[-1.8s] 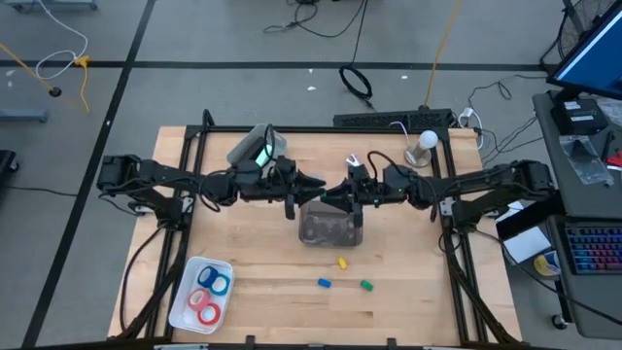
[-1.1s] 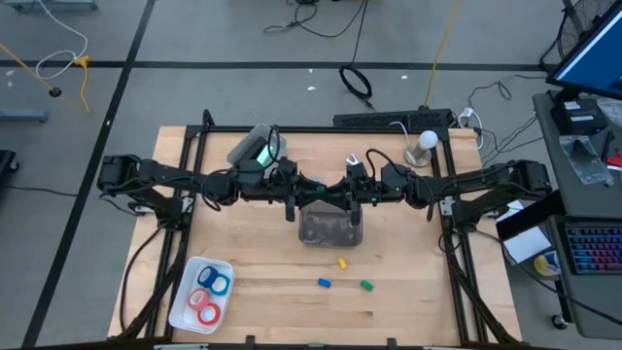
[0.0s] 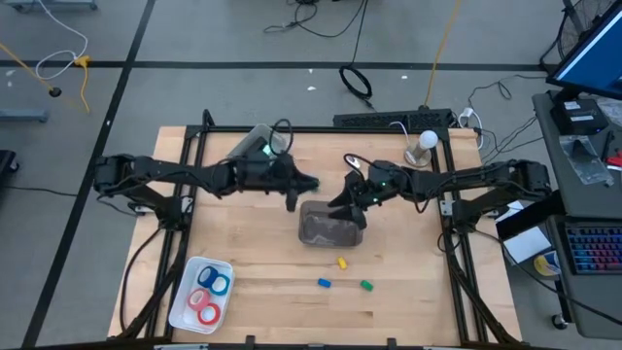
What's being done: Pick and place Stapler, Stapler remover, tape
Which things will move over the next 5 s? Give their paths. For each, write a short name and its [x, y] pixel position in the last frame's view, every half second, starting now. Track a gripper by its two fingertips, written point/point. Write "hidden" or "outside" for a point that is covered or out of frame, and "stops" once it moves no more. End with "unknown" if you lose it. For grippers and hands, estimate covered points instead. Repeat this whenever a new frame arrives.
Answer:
small green block: [317, 185] hidden hidden hidden hidden hidden [279, 150] [279, 150] [279, 150] hidden hidden
robot's left gripper: [320, 181]/[320, 183] [275, 142]/[277, 144] [278, 136]/[279, 138] [281, 143]/[282, 146] [282, 143]/[283, 147] [282, 141]/[283, 147] [285, 121]/[289, 130] [282, 112]/[288, 118] [287, 123]/[292, 130] [283, 134]/[288, 141] [279, 142]/[283, 150]
robot's right gripper: [328, 216]/[328, 207] [328, 206]/[329, 198] [328, 195]/[330, 188] [327, 188]/[330, 182] [326, 185]/[329, 179] [326, 185]/[329, 179] [327, 175]/[330, 168] [350, 163]/[355, 157] [373, 214]/[372, 207] [373, 259]/[372, 251] [372, 297]/[375, 289]

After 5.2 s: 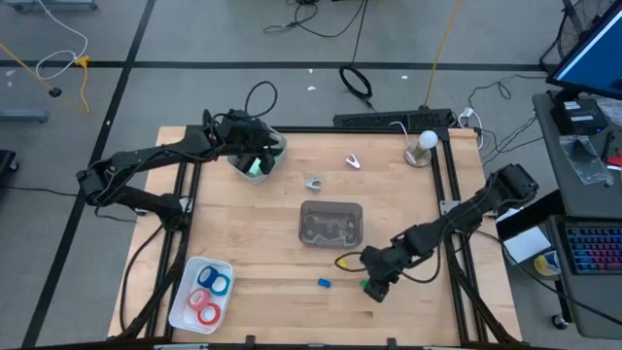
small green block: [366, 285] [366, 285] [366, 285] [366, 285] [366, 285] [366, 285] [366, 285] [366, 285] [367, 284] [366, 279] [356, 248]
robot's left gripper: [279, 142]/[283, 150] [279, 142]/[283, 150] [279, 142]/[283, 150] [279, 142]/[283, 150] [279, 142]/[283, 150] [279, 142]/[283, 150] [279, 142]/[283, 150] [279, 142]/[283, 150] [279, 142]/[283, 150] [279, 142]/[283, 150] [295, 164]/[294, 171]
robot's right gripper: [372, 295]/[377, 288] [374, 292]/[380, 286] [367, 297]/[372, 291] [360, 299]/[365, 293] [365, 288]/[371, 280] [364, 291]/[370, 283] [366, 289]/[372, 281] [366, 289]/[372, 281] [369, 287]/[374, 280] [370, 284]/[373, 281] [354, 249]/[356, 246]

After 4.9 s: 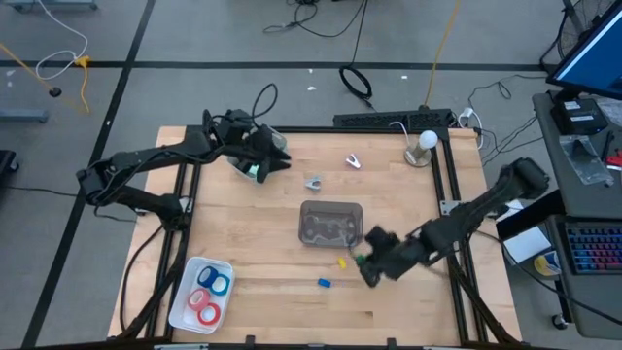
small green block: [361, 261] [335, 195] [329, 179] [322, 163] [319, 162] [318, 160] [315, 163] [313, 166] [313, 166] [311, 148] hidden
robot's left gripper: [291, 158]/[292, 166] [306, 174]/[302, 185] [310, 155]/[310, 166] [311, 148]/[312, 161] [315, 156]/[315, 169] [316, 156]/[315, 170] [319, 157]/[319, 169] [324, 161]/[323, 168] [323, 161]/[322, 165] [316, 147]/[316, 150] [277, 137]/[280, 139]
robot's right gripper: [359, 265]/[361, 262] [333, 199]/[334, 195] [325, 174]/[326, 170] [318, 167]/[319, 163] [315, 166]/[316, 162] [314, 165]/[315, 161] [310, 170]/[311, 166] [309, 171]/[310, 167] [309, 171]/[310, 165] [311, 175]/[315, 164] [315, 170]/[320, 158]

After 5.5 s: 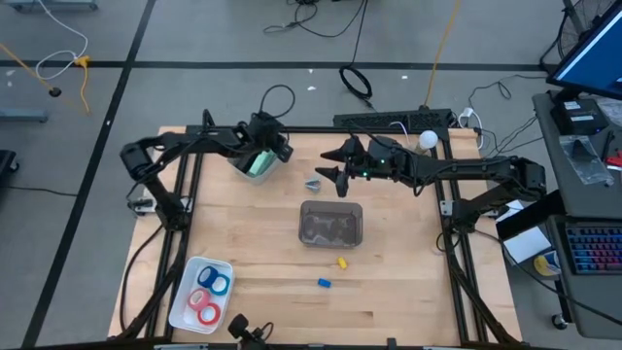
robot's left gripper: [283, 136]/[285, 139] [280, 135]/[286, 140] [283, 123]/[290, 128] [289, 145]/[291, 152] [290, 155]/[292, 162] stops
robot's right gripper: [316, 168]/[321, 156] [316, 168]/[321, 156] [332, 178]/[337, 165] [349, 210]/[348, 197] [358, 253]/[355, 239] [353, 293]/[356, 282] [343, 274]/[351, 268] [337, 273]/[347, 269] [337, 269]/[347, 266] stops

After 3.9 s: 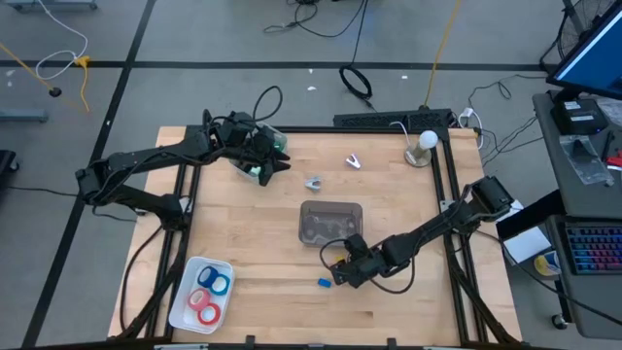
small yellow block: [342, 262] hidden hidden hidden hidden hidden [336, 233] [325, 206] [317, 181] [316, 177] [316, 176]
robot's left gripper: [290, 158]/[291, 166] [290, 158]/[291, 166] [290, 158]/[291, 166] [290, 158]/[292, 166] [291, 157]/[292, 165] [291, 157]/[292, 165] [292, 170]/[291, 177] [301, 185]/[295, 194] [311, 169]/[308, 178] [318, 171]/[315, 179] [320, 174]/[318, 180]
robot's right gripper: [337, 270]/[347, 266] [338, 270]/[348, 266] [338, 265]/[348, 262] [336, 267]/[346, 263] [337, 264]/[344, 262] [341, 270]/[343, 269] [341, 272]/[344, 271] [325, 202]/[326, 200] [318, 182]/[318, 180] stops

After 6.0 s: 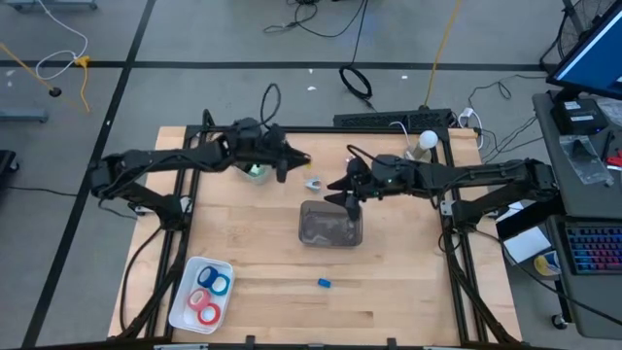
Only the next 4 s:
robot's left gripper: [311, 157]/[312, 160] [277, 138]/[280, 140] [275, 144]/[278, 145] [275, 138]/[280, 140] [290, 146]/[293, 150] [294, 193]/[293, 200] [293, 226]/[292, 235] [322, 257]/[322, 266] [329, 290]/[326, 298]
robot's right gripper: [324, 197]/[327, 188] [326, 194]/[330, 185] [326, 191]/[330, 182] [326, 190]/[330, 182] [326, 196]/[329, 187] [329, 217]/[329, 208] [342, 234]/[340, 223] [375, 232]/[371, 219] [390, 230]/[385, 217]

